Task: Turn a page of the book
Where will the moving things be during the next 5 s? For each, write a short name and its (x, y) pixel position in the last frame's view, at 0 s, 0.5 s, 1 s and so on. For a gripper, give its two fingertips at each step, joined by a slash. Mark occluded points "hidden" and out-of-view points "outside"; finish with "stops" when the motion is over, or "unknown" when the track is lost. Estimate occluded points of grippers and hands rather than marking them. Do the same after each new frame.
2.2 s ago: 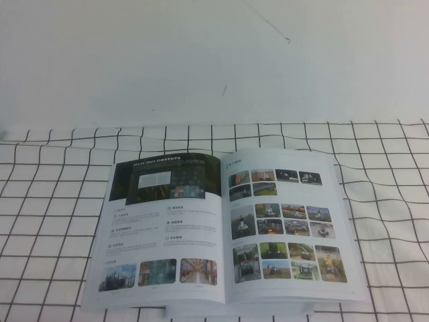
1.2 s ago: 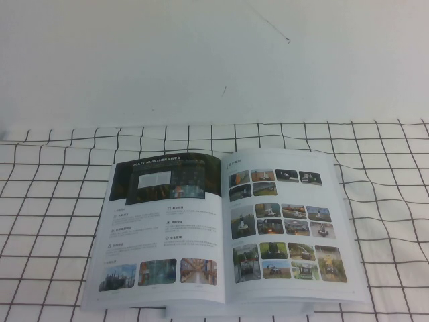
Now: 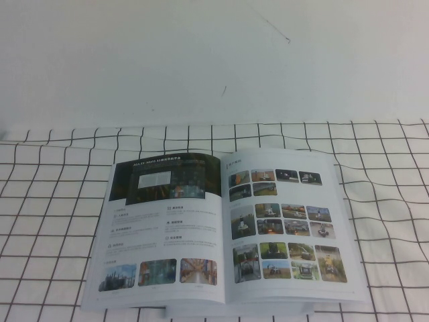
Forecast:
book page with photos and a blank back: (289, 223) (289, 223) (289, 223) (289, 223) (286, 221) (274, 212) (252, 200) (248, 191) (257, 191) (241, 188) (217, 184)
robot's left gripper: outside (98, 218)/(98, 218) (164, 202)/(164, 202) (164, 226)/(164, 226) (164, 226)/(164, 226) (164, 227)/(164, 227) (165, 226)/(165, 226) (165, 226)/(165, 226) (165, 224)/(165, 224) (147, 163)/(147, 163) (157, 193)/(157, 193)
robot's right gripper: outside outside (363, 220)/(363, 220) (331, 218)/(349, 213) (324, 236)/(347, 232) (305, 223)/(327, 225) (277, 197)/(292, 203) (263, 180)/(270, 189) (262, 162)/(267, 173) (237, 157)/(242, 166) (213, 148)/(218, 155)

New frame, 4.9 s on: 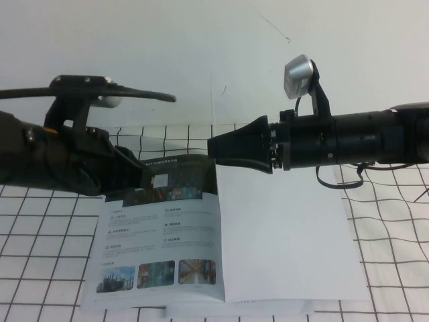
book page with photos and a blank back: (217, 184) (217, 184) (217, 184) (194, 196) (180, 202) (183, 198) (164, 219) (160, 226) stops
robot's left gripper: (147, 178)/(147, 178) (235, 285)/(236, 285) (272, 252)/(272, 252) (260, 242)/(260, 242) (220, 241)/(220, 242) (216, 252)/(216, 252) (195, 244)/(195, 244) (190, 256)/(190, 256) (189, 262)/(189, 262) (156, 145)/(156, 145) (50, 172)/(50, 172)
robot's right gripper: (213, 148)/(218, 155) (213, 147)/(218, 154) (213, 147)/(219, 154) (213, 145)/(219, 152) (216, 130)/(223, 132) (267, 184)/(267, 183) (348, 163)/(348, 163) outside outside outside outside

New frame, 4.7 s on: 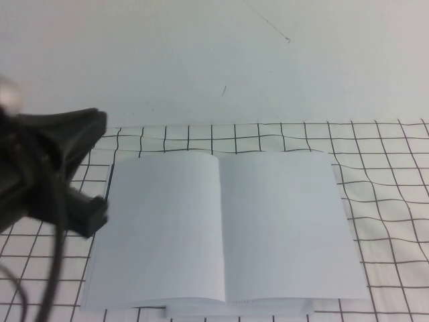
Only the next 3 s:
robot's left gripper: (104, 123)/(104, 123) (38, 180)/(38, 180) (36, 182)/(36, 182) outside outside stops

